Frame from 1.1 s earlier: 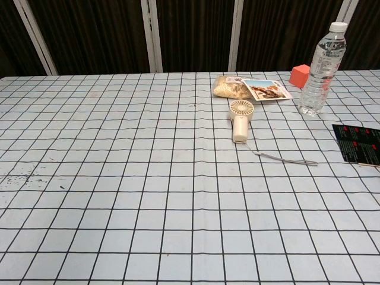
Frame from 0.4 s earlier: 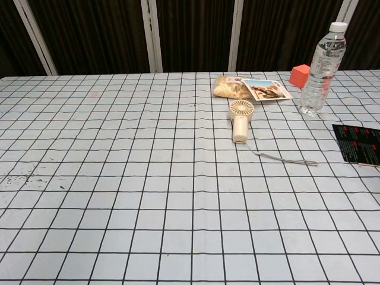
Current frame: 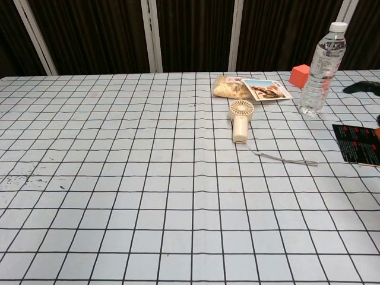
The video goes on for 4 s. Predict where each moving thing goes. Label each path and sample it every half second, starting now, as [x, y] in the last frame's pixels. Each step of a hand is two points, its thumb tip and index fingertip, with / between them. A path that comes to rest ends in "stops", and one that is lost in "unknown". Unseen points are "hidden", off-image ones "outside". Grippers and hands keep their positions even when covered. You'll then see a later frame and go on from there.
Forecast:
right robot hand: [376, 131]/[344, 91] [277, 129]/[252, 109] [262, 130]/[241, 114] [262, 130]/[243, 115] [261, 131]/[242, 116] [263, 136]/[243, 117] [264, 139]/[243, 119] [259, 123]/[238, 106] [319, 103]/[289, 82]

